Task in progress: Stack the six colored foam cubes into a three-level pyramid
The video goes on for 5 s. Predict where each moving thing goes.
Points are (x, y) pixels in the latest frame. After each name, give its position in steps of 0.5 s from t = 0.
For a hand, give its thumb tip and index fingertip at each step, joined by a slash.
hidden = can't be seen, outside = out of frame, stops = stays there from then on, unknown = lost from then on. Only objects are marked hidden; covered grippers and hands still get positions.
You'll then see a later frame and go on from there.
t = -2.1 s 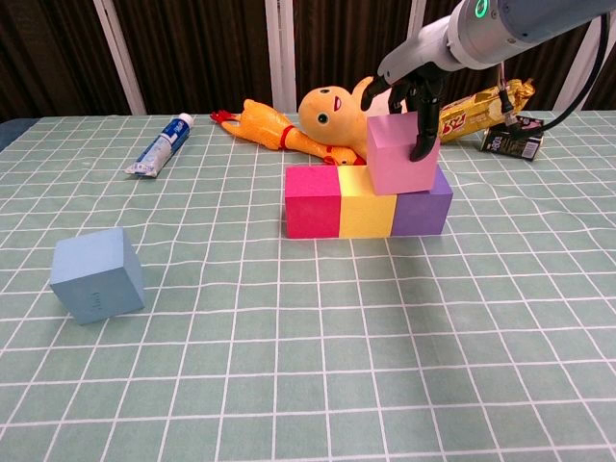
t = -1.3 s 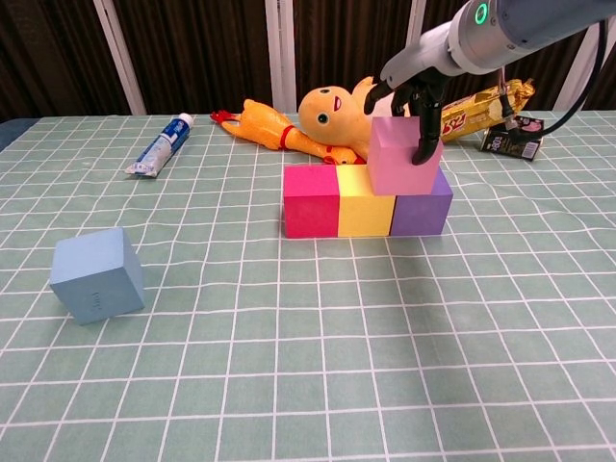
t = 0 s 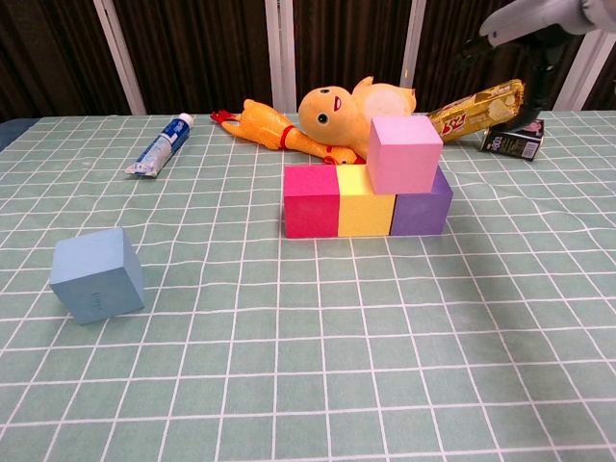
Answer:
light blue foam cube: (98, 274) (98, 274) (98, 274) (98, 274) (99, 274) (103, 274) (109, 272) (107, 271) (106, 267) (105, 263) (103, 263)
left robot hand: outside outside outside outside outside (73, 279)/(95, 174) (86, 281)/(106, 179) (87, 288)/(108, 178) (90, 287)/(109, 182) (87, 276)/(102, 187) (87, 278)/(95, 218)
right robot hand: (502, 127)/(460, 64) (614, 125)/(603, 52) outside outside outside outside outside outside outside outside outside

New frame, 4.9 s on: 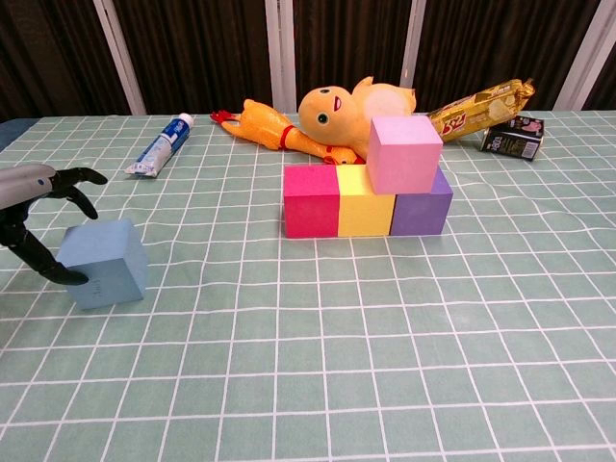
light blue foam cube: (102, 264) (106, 260) (142, 190) (211, 139) (268, 134) (301, 144) (326, 153) (336, 155) (340, 157) (345, 157) (346, 157)
left robot hand: (85, 279)/(94, 217) (97, 272)/(97, 224) (130, 202)/(129, 152) (202, 148)/(197, 97) (261, 140)/(255, 92) (295, 150)/(287, 103) (321, 158)/(312, 111) (331, 160)/(321, 114) (335, 163)/(324, 116) (341, 162)/(330, 116) (342, 163)/(331, 116)

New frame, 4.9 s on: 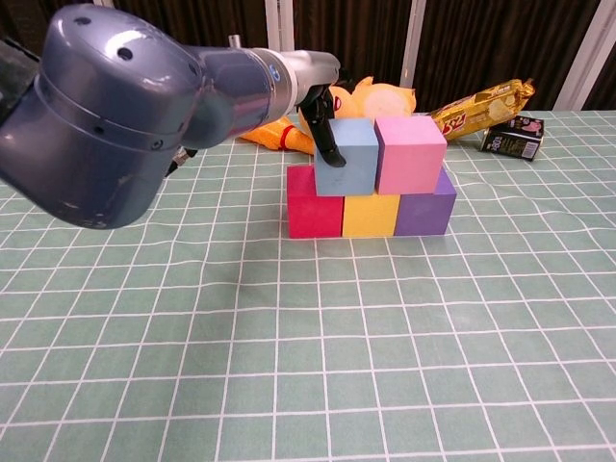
left robot hand: (342, 163)/(331, 116) (343, 163)/(333, 116) (346, 163)/(335, 116) (346, 163)/(335, 116) (346, 163)/(336, 115) (348, 164)/(338, 116) (342, 173)/(338, 115) (330, 168)/(326, 103) (295, 156)/(288, 79) (212, 153)/(206, 75) (163, 222)/(170, 159)

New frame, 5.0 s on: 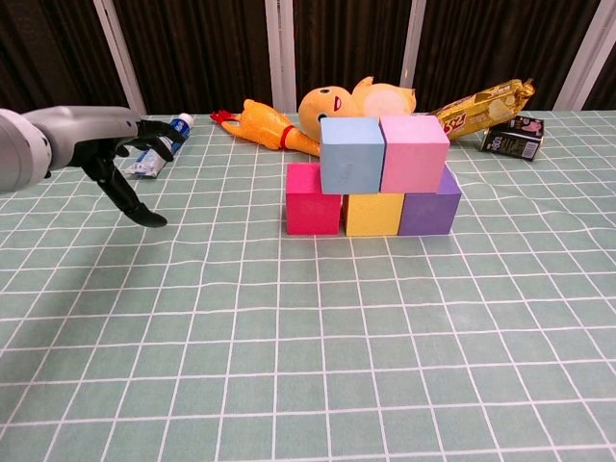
left robot hand: (163, 222)/(170, 159) (192, 262)/(197, 204) (229, 272)/(231, 215) (257, 273)/(256, 215) (273, 271)/(271, 214) (279, 274)/(277, 217) (277, 274)/(275, 217) (281, 277)/(280, 218) (275, 278)/(274, 219) (231, 255)/(238, 192) (98, 187)/(112, 89)

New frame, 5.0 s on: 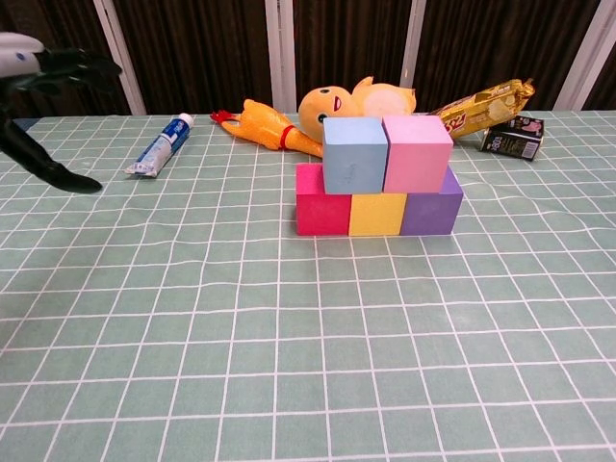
green foam cube: hidden hidden hidden hidden hidden hidden hidden (479, 34) (432, 61) (410, 80) (405, 83)
right robot hand: outside outside outside outside outside outside outside (492, 33)/(465, 4) (435, 60)/(420, 25) (408, 80)/(399, 43) (403, 85)/(395, 47)

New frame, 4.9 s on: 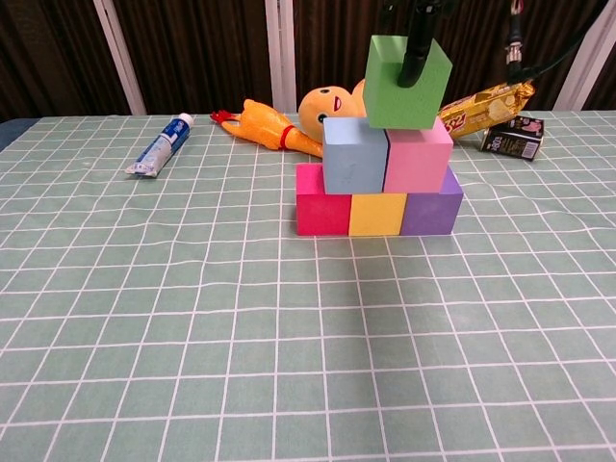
green foam cube: (406, 82) (402, 88) (399, 93) (396, 96) stops
right robot hand: (404, 84)/(396, 46) (400, 89)/(393, 52) (397, 94)/(390, 56) (393, 98)/(387, 60) (391, 101)/(385, 62) (390, 101)/(385, 62) (390, 103)/(383, 61) (386, 104)/(371, 55) (414, 58)/(395, 21) outside outside

